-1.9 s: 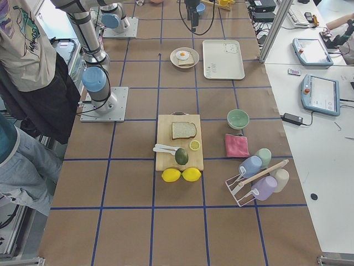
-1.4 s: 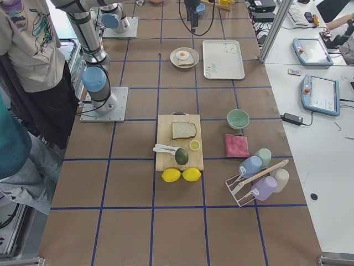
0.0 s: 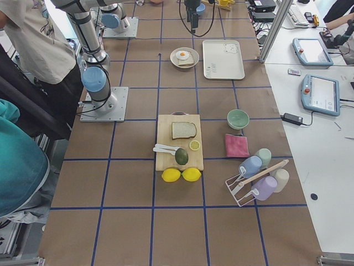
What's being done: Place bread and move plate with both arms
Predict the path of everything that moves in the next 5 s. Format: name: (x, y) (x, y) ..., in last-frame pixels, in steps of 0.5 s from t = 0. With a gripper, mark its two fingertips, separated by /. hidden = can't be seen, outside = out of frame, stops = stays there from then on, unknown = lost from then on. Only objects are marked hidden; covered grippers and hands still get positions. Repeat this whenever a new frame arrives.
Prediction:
robot's right gripper: (190, 23)/(193, 33) (190, 23)/(194, 34) (196, 49)/(198, 62) (192, 88)/(195, 102) (190, 112)/(195, 126) (191, 120)/(195, 135) (189, 124)/(193, 138) (187, 126)/(190, 139) (185, 128)/(188, 139) (184, 132)/(185, 138) (184, 132)/(185, 138)

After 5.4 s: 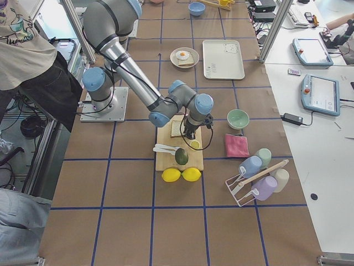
brown-crusted bread slice: (183, 129) (183, 127) (184, 119) (187, 97) (189, 75) (191, 60) hidden hidden hidden (181, 54) (181, 54)
robot's right gripper: (185, 133)/(186, 137) (186, 133)/(186, 135) (189, 127)/(189, 129) (194, 112)/(194, 114) (200, 85)/(200, 86) (195, 58)/(196, 59) (188, 48)/(189, 49) (184, 50)/(185, 51) (183, 53)/(183, 54) stops

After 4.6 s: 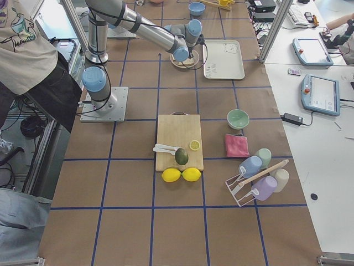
brown-crusted bread slice: (181, 54) (181, 54) (181, 54) (181, 54) (181, 54) (181, 54) (180, 53) (180, 52) (180, 52) (180, 51) (186, 49)
round cream plate: (184, 58) (184, 58) (184, 58) (184, 58) (184, 58) (184, 58) (184, 57) (184, 56) (184, 56) (185, 57) (192, 54)
pale bread slice: (185, 59) (185, 59) (185, 59) (185, 59) (185, 59) (185, 59) (185, 58) (185, 56) (184, 57) (185, 58) (192, 55)
robot's left gripper: outside outside outside outside (186, 8)/(188, 14) (183, 32)/(185, 37) (181, 43)/(182, 47) (180, 48)/(181, 51) (181, 49)/(181, 50) (182, 48)/(182, 49) (184, 47)/(184, 48)
robot's right gripper: (184, 54)/(185, 56) (184, 54)/(186, 57) (189, 45)/(196, 55) (200, 30)/(208, 40) (197, 22)/(203, 33) (190, 27)/(195, 38) (193, 28)/(197, 39) stops

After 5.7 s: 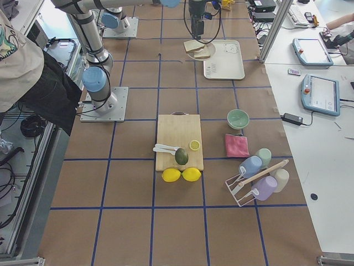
brown-crusted bread slice: (194, 45) (209, 45) (213, 47) (216, 49) (218, 52) stops
round cream plate: (201, 50) (218, 49) (222, 51) (225, 53) (228, 55) stops
pale bread slice: (201, 52) (218, 51) (223, 53) (226, 55) (228, 57) stops
robot's left gripper: (195, 42)/(195, 42) (211, 41)/(211, 41) (220, 45)/(220, 45) (220, 47)/(221, 47) (217, 45)/(220, 47) (218, 36)/(223, 40) (214, 21)/(218, 25) (197, 8)/(199, 14) (183, 1)/(184, 7) outside/(179, 2) outside

